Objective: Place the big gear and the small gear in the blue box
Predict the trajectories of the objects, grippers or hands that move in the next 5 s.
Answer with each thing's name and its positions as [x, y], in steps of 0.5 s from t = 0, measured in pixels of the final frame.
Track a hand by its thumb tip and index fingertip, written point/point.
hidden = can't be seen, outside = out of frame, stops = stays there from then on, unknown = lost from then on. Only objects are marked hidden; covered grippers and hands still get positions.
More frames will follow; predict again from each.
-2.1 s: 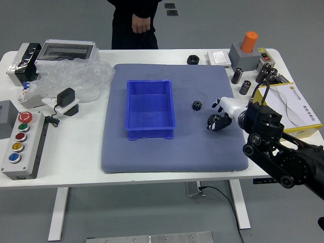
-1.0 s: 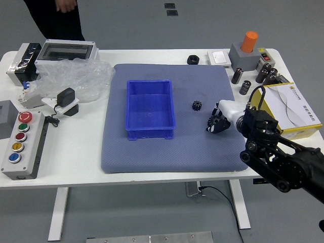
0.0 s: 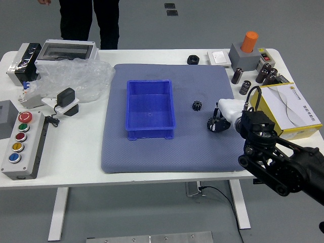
big black gear: [214, 124] [212, 125] [214, 123] [214, 122] [214, 122] [214, 123] [214, 123] [214, 117] [211, 101] [192, 86] [165, 84]
white and black robot hand: [211, 129]/[214, 117] [207, 127]/[211, 113] [204, 126]/[209, 107] [210, 130]/[214, 109] [209, 130]/[216, 113] [208, 129]/[215, 115] [209, 129]/[215, 115] [209, 123]/[215, 109] [207, 108]/[213, 93] [188, 94]/[194, 77] [161, 92]/[166, 75]
human hand on the left: [50, 3]/[48, 5] [80, 28]/[76, 29] [105, 48]/[99, 49] [143, 39]/[140, 40] [137, 26]/[128, 30] [108, 48]/[98, 45] [118, 59]/[99, 52] [118, 57]/[99, 52] [120, 54]/[99, 52] [123, 55]/[99, 53] [125, 56]/[99, 53]
human hand on the right: outside [149, 7]/[150, 10] [181, 25]/[180, 31] [226, 44]/[231, 47] [255, 45]/[261, 49] [257, 45]/[268, 50] [256, 45]/[271, 50] stops

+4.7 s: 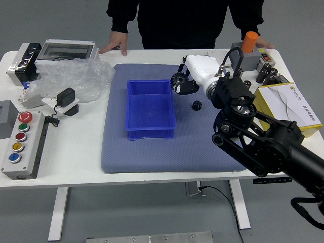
big black gear: [179, 81] [154, 87] [150, 112] [148, 126] stops
white and black robot hand: [175, 89]/[180, 72] [150, 95]/[154, 77] [146, 99]/[153, 79] [154, 101]/[162, 79] [175, 100]/[183, 82] [185, 104]/[193, 91] [189, 106]/[196, 95] [190, 108]/[196, 99] [189, 110]/[195, 101] [189, 112]/[194, 102] [196, 113]/[196, 102]

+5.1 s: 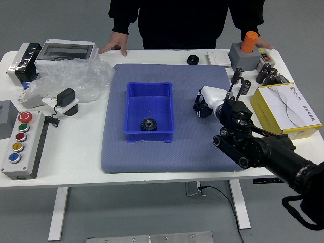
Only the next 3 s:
small black gear: [197, 107] [197, 104] [199, 93] [189, 81] [157, 84] [151, 101] [161, 118]
white and black robot hand: [198, 113]/[196, 102] [197, 110]/[197, 99] [198, 100]/[199, 88] [188, 89]/[188, 75] [157, 94]/[155, 78] [151, 107]/[149, 91] [152, 98]/[158, 76]
human hand on the left: [125, 56]/[99, 53] [125, 56]/[99, 53] [124, 55]/[99, 53] [127, 51]/[105, 48] [142, 30]/[138, 28] [130, 36]/[126, 37] [126, 65]/[121, 72]
human hand on the right: [256, 46]/[271, 49] [256, 46]/[271, 49] [256, 46]/[271, 49] [258, 47]/[270, 48] outside [240, 43]/[244, 46] [225, 46]/[228, 48]

